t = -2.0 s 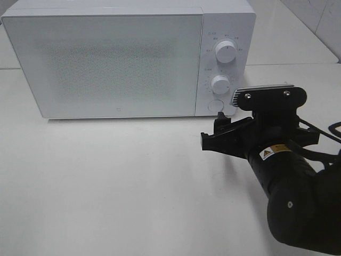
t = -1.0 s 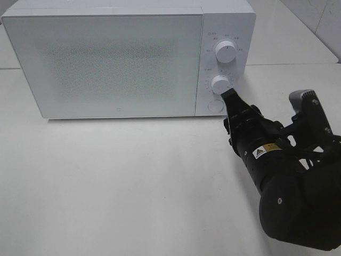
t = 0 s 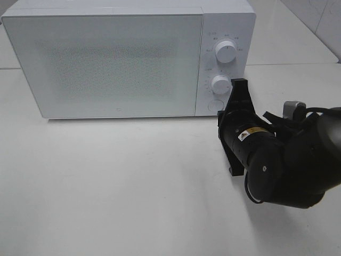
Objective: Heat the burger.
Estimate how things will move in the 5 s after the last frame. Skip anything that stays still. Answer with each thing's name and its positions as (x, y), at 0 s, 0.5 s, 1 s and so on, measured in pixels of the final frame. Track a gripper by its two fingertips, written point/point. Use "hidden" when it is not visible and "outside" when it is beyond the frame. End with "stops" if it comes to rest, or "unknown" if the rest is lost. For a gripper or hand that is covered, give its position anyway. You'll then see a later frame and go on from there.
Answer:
white microwave door: (109, 66) (109, 66) (109, 66) (109, 66) (98, 87) (80, 108) (67, 116) stops
right gripper: (227, 113)/(227, 118) (220, 108)/(220, 112) (217, 105)/(217, 108) (215, 104)/(215, 107) (215, 104)/(215, 107) (215, 103)/(215, 107) (214, 105)/(214, 108) (210, 108)/(212, 112) (211, 125)/(213, 129) (216, 140)/(218, 146) (227, 132)/(228, 141)

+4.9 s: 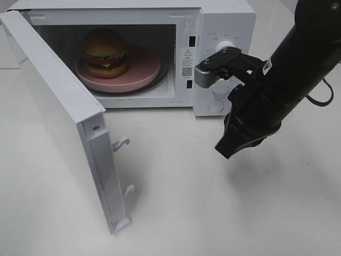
pink plate: (118, 69) (118, 69) (118, 69) (118, 69) (118, 69) (118, 69) (118, 69) (118, 69) (118, 69) (133, 63) (131, 67)
burger: (105, 53) (105, 53) (105, 53) (105, 53) (105, 53) (105, 53) (105, 53) (105, 53) (105, 53) (126, 45) (127, 47)
right gripper: (226, 126)/(230, 135) (226, 132)/(224, 146) (220, 119)/(221, 142) (202, 103)/(205, 130) (176, 87)/(180, 112) (155, 81)/(159, 106) (142, 80)/(145, 104) (135, 79)/(138, 101) (133, 78)/(134, 97) (136, 76)/(136, 82) (139, 78)/(139, 84)

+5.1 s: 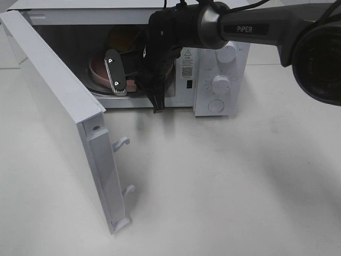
pink plate: (131, 68) (127, 75) (127, 76) (132, 85) (140, 94) (168, 108) (207, 126) (244, 139) (276, 141) (307, 135) (338, 130)
burger: (127, 47) (116, 54) (116, 54) (119, 63) (127, 71) (154, 83) (191, 97) (225, 105) (260, 106) (300, 103) (339, 100)
right gripper: (139, 78)/(139, 84) (146, 83)/(147, 89) (148, 84)/(149, 90) (157, 94)/(157, 101) (168, 105)/(169, 111) (199, 128)/(200, 134) (238, 157)/(242, 165) (274, 180)/(280, 190) outside outside outside

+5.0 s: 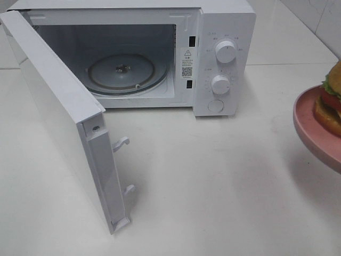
pink plate: (338, 130) hidden hidden hidden hidden hidden hidden (339, 193) (338, 184) stops
right gripper: outside outside outside outside outside outside outside (331, 194)/(324, 203) (327, 192)/(311, 204) (334, 181)/(311, 189) outside

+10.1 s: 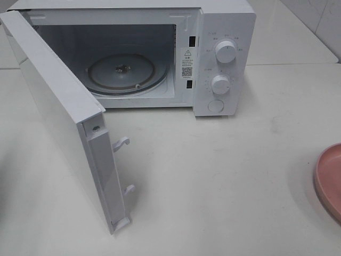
white microwave door: (67, 116) (67, 116) (73, 111) (104, 87) (107, 77) (109, 66) stops
left gripper: outside outside (29, 84)/(32, 91) (77, 70)/(80, 77) (109, 60)/(113, 65) (141, 50)/(145, 54) (144, 54)/(149, 58) (141, 110)/(151, 113) (84, 141)/(84, 150) outside outside

